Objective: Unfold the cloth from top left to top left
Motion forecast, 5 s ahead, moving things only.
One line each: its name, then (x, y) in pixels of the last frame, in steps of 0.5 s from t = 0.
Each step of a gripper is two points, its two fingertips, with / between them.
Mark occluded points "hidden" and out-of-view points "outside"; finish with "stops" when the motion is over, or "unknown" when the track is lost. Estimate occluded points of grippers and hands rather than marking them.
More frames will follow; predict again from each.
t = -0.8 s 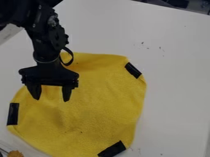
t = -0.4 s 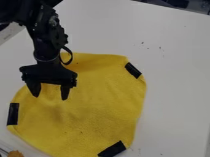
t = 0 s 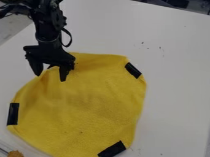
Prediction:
yellow cloth with black tape: (80, 105) (80, 105) (80, 105) (78, 105) (78, 103) (78, 99) (75, 95) (73, 92) (73, 91) (71, 92) (70, 93)
black robot gripper: (38, 76)/(62, 81) (47, 53)/(67, 60) (52, 60)/(67, 65) (54, 63)/(59, 65) (61, 54)/(64, 55) (67, 42)/(70, 44) (65, 40)/(69, 44) (61, 41)/(68, 48) (57, 36)/(66, 45) (47, 34)/(61, 43) (52, 33)/(70, 41)

